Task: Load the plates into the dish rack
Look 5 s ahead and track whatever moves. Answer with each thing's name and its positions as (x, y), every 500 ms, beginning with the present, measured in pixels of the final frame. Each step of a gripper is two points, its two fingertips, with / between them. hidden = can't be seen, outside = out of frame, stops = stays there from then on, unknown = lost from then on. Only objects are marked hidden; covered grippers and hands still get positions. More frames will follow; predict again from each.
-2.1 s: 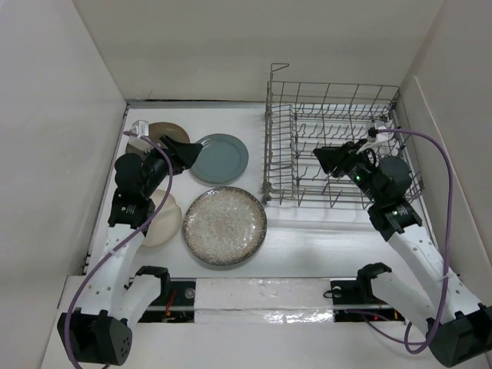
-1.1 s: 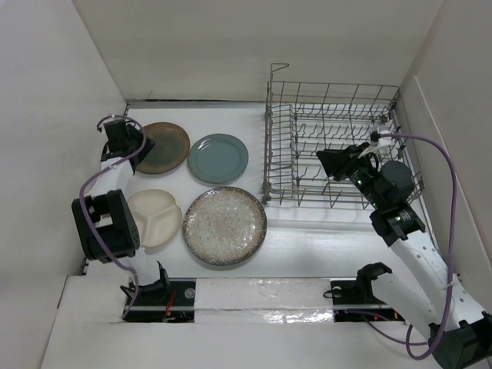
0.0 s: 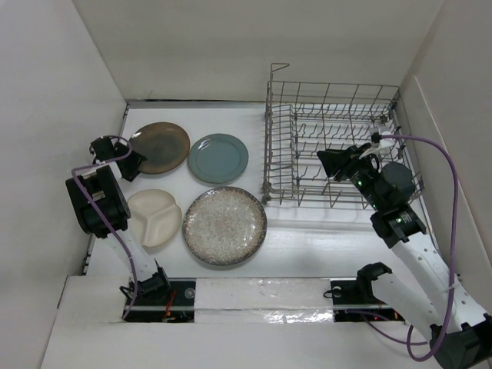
brown plate: (158, 148) (160, 146) (159, 145) (157, 144) (155, 139) (151, 123) (157, 111) (168, 110) (178, 113) (193, 125) (247, 92)
robot's left gripper: (139, 170)/(145, 159) (141, 167)/(143, 160) (142, 166)/(142, 163) (136, 156)/(136, 154) (134, 150)/(134, 148) (128, 139)/(129, 137) (130, 126)/(130, 124) (139, 129)/(140, 127) (146, 131)/(147, 129) (161, 144)/(163, 140) (170, 143)/(178, 141)
robot's right gripper: (318, 151)/(324, 149) (321, 151)/(327, 149) (319, 152)/(326, 151) (284, 156)/(284, 156) (213, 151)/(219, 147) (195, 151)/(208, 147) (207, 125)/(220, 126) (204, 132)/(215, 132) (203, 122)/(211, 121) (212, 122)/(213, 122) (267, 91)/(269, 91)

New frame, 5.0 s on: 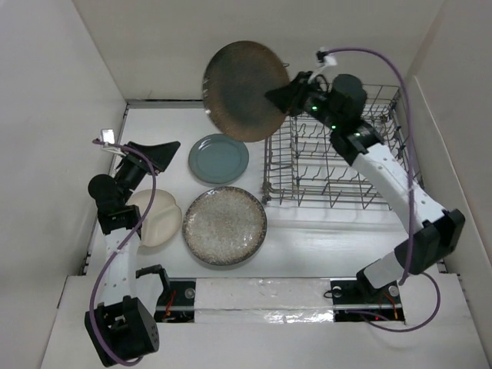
brown plate: (247, 91) (314, 101) (381, 111) (400, 115) (397, 127) (392, 141) (384, 151) stops
robot's left gripper: (170, 143)/(178, 141) (207, 155)/(208, 156) (226, 179)/(228, 180) (220, 183)/(226, 187) (219, 184)/(226, 188) (219, 184)/(225, 188) (218, 184)/(225, 188) (216, 182)/(224, 186) (220, 177)/(221, 178) (187, 157)/(196, 152) (186, 164)/(194, 157)
robot's right gripper: (268, 91)/(270, 91) (403, 102)/(405, 103) (397, 113)/(400, 114) (415, 115)/(418, 115) (411, 125)/(414, 125) (405, 139)/(408, 139) (398, 149)/(401, 149) (399, 137)/(415, 140) (406, 123)/(406, 123) (338, 148)/(338, 148) (316, 169)/(319, 166)

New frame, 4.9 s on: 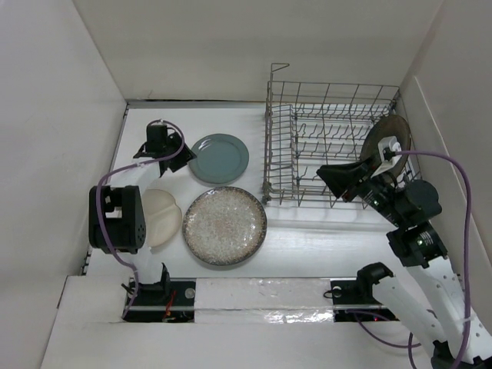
teal plate: (218, 158) (218, 158) (224, 156) (205, 153) (192, 145) (192, 130) (199, 124) (204, 128) (224, 137) (324, 104) (373, 141)
robot's left gripper: (186, 162)/(195, 156) (190, 168)/(198, 163) (197, 163)/(199, 160) (176, 139)/(177, 138) (166, 137)/(168, 136) (161, 118)/(163, 117) (166, 108)/(167, 107) (171, 106)/(172, 106) (162, 115)/(172, 111) (177, 138)/(189, 138) (204, 158)/(217, 162)
robot's right gripper: (317, 168)/(321, 165) (313, 170)/(316, 167) (314, 169)/(317, 166) (290, 175)/(296, 170) (254, 168)/(259, 162) (243, 142)/(254, 136) (230, 135)/(239, 130) (228, 129)/(229, 127) (244, 138)/(244, 138) (363, 112)/(364, 112) (390, 150)/(391, 150)

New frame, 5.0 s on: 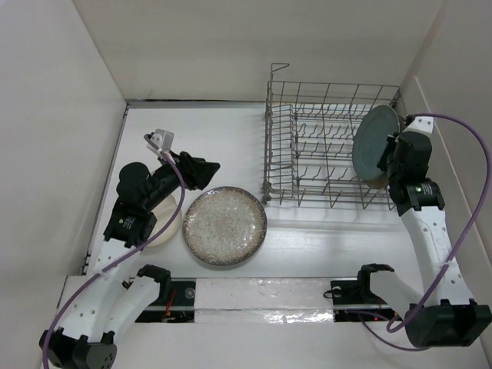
teal plate: (376, 143) (379, 140) (382, 130) (377, 143) (370, 151) stops
robot's left gripper: (205, 159)/(218, 163) (207, 163)/(221, 168) (205, 162)/(219, 167) (205, 162)/(218, 167) (205, 162)/(218, 166) (204, 162)/(217, 166) (207, 162)/(212, 164) stops
robot's right gripper: (389, 151)/(390, 152) (390, 150)/(391, 150) (397, 137)/(398, 137) (392, 147)/(393, 147) (383, 157)/(384, 157) (377, 146)/(390, 149) (363, 125)/(363, 125) (253, 218)/(253, 218) (262, 270)/(265, 270) (265, 248)/(266, 249) (255, 240)/(262, 246)

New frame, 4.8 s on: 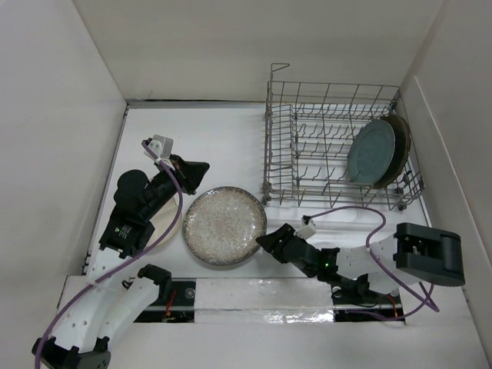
large speckled plate: (224, 226) (223, 225) (224, 226) (225, 227) (231, 232) (249, 213) (297, 165) (340, 114) (372, 111) (361, 127) (357, 135)
robot's left gripper: (207, 163)/(208, 163) (207, 163)/(209, 164) (208, 163)/(209, 164) (208, 163)/(209, 164) (205, 162)/(207, 163) (197, 158)/(198, 159) (195, 158)/(197, 158) (196, 159)/(198, 159) (200, 160)/(202, 161) stops
robot's right gripper: (257, 238)/(264, 244) (249, 241)/(252, 245) (249, 243)/(250, 244) (251, 243)/(252, 244) (259, 238)/(260, 238) (277, 219)/(278, 219) (335, 152)/(336, 152) (387, 92)/(390, 93) (406, 82)/(409, 82) (381, 99)/(383, 99) (384, 106)/(385, 106)

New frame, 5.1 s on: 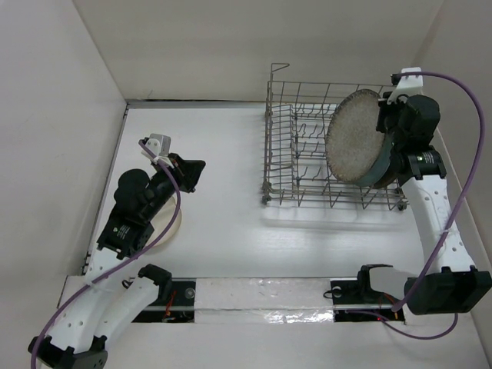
large speckled plate: (357, 136) (362, 129) (363, 131) (354, 143) (351, 148) stops
cream divided plate: (151, 218) (151, 218) (151, 218) (151, 218) (151, 218) (151, 218) (151, 218) (151, 218) (150, 221) (156, 225) (192, 188)
robot's left gripper: (203, 161)/(204, 161) (203, 161)/(205, 161) (203, 161)/(205, 161) (204, 161)/(205, 161) (204, 161)/(206, 162) (204, 161)/(206, 161) (155, 157)/(157, 158) (156, 156)/(162, 158) (167, 159)/(175, 161) (169, 160)/(177, 162) (161, 158)/(170, 159)
robot's right gripper: (385, 105)/(387, 105) (391, 99)/(392, 99) (390, 100)/(392, 100) (373, 111)/(374, 111) (367, 113)/(371, 112) (363, 87)/(363, 87) (223, 187)/(223, 187) (179, 213)/(192, 208) (172, 220)/(181, 216) (177, 216)/(177, 216) (211, 174)/(212, 173)

